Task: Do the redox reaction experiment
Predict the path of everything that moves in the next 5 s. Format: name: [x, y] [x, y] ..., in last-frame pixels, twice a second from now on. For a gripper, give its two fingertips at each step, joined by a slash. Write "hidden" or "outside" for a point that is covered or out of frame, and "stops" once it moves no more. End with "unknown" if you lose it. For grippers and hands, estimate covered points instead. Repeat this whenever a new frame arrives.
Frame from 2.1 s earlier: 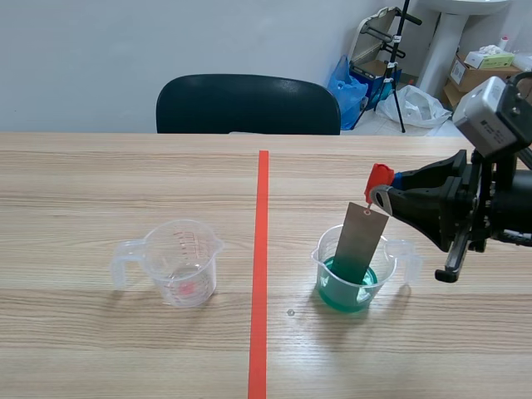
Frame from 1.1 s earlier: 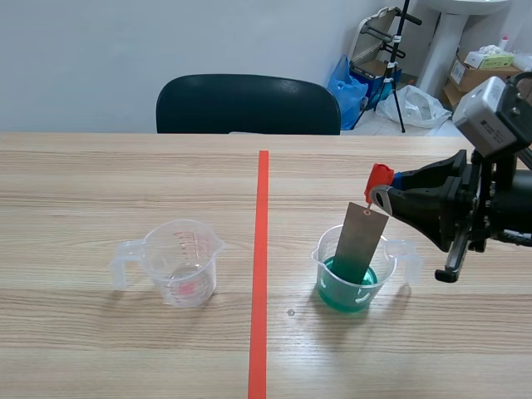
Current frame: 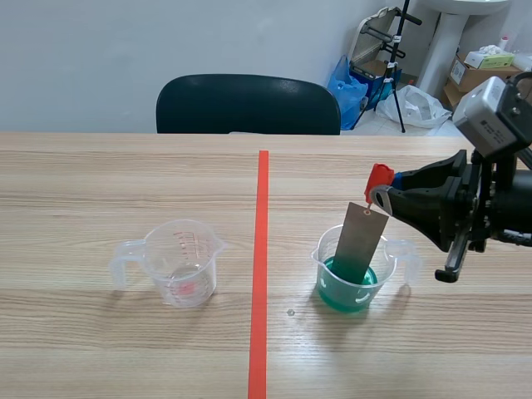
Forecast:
metal plate with red clip handle: [362, 230] [362, 230] [362, 230] [362, 230] [362, 230] [362, 230] [362, 230] [362, 231] [362, 219] [370, 190] [384, 155]
robot's right gripper: [381, 191]/[382, 190] [381, 191]/[382, 190] [381, 191]/[382, 190] [381, 191]/[382, 190] [381, 191]/[382, 190] [381, 191]/[382, 190] [381, 191]/[382, 190] [381, 191]/[382, 190] [384, 181]/[385, 180] [392, 135]/[392, 133] [407, 96]/[408, 94]

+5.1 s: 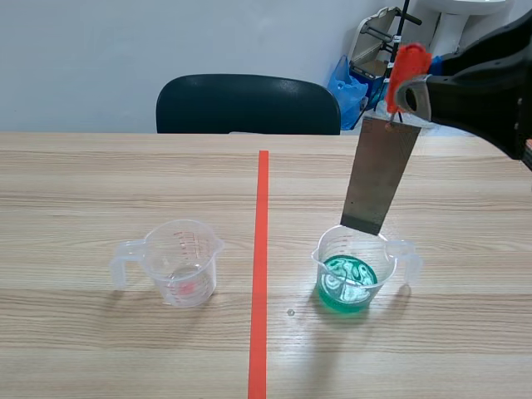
metal plate with red clip handle: [387, 148] [394, 134] [401, 120] [404, 115] stops
robot's right gripper: [412, 87]/[412, 85] [442, 40]/[443, 38] stops

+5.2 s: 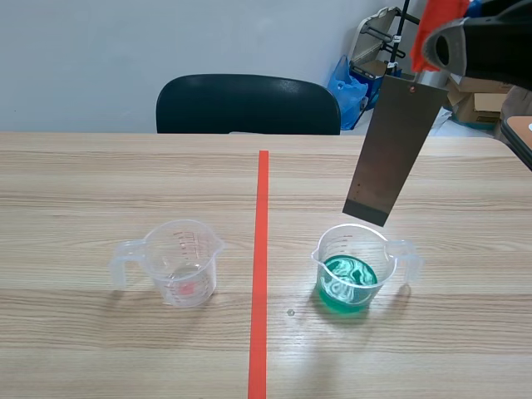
robot's left gripper: outside outside outside outside outside outside [174, 216]/[174, 216] [263, 219]/[263, 219] [310, 213]/[310, 213] [314, 214]/[314, 214] [314, 214]/[314, 214]

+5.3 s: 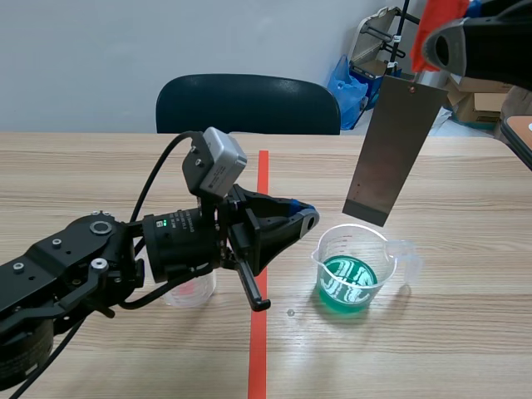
robot's left gripper: [311, 215]/[311, 215] [117, 240]/[117, 240] outside outside outside outside outside outside stops

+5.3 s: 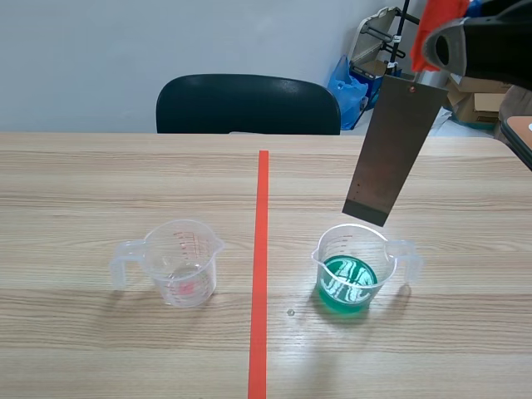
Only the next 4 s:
metal plate with red clip handle: [403, 116] [402, 113] [362, 107] [296, 100] [223, 101] [171, 128] [149, 136] [143, 136] [154, 144]
robot's right gripper: [442, 39]/[443, 38] [442, 39]/[443, 38] [407, 18]/[407, 17] [322, 9]/[323, 8] [228, 23]/[229, 22] [154, 55]/[155, 54] [138, 64]/[140, 63] [134, 63]/[135, 62] [145, 74]/[146, 73]

